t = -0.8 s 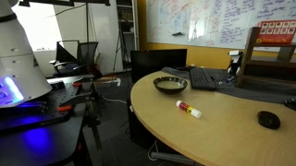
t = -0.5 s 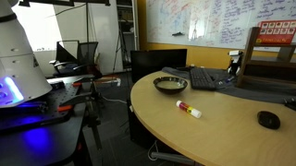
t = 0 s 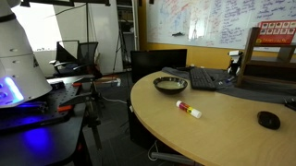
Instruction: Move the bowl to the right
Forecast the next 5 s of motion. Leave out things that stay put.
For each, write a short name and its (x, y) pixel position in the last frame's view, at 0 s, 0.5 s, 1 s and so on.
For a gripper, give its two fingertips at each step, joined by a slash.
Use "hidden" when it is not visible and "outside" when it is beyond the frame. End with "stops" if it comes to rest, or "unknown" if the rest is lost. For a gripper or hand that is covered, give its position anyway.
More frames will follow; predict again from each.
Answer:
black bowl: (170, 85) (170, 85) (170, 85) (170, 85) (170, 85) (170, 85) (170, 85) (170, 85) (184, 90) (199, 95) (203, 95)
gripper: (153, 4)/(141, 6) (175, 49)/(160, 46) (181, 71)/(167, 65) (183, 77)/(170, 70) (188, 81)/(174, 75) (194, 91)/(179, 84) (187, 93)/(179, 88) (184, 91)/(182, 90) (196, 94)/(195, 93) (217, 103)/(215, 102) (222, 103)/(218, 100)

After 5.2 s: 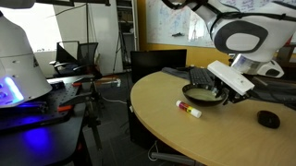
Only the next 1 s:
gripper: (225, 104)/(218, 98) (231, 93)/(217, 81) (203, 75)/(193, 68)

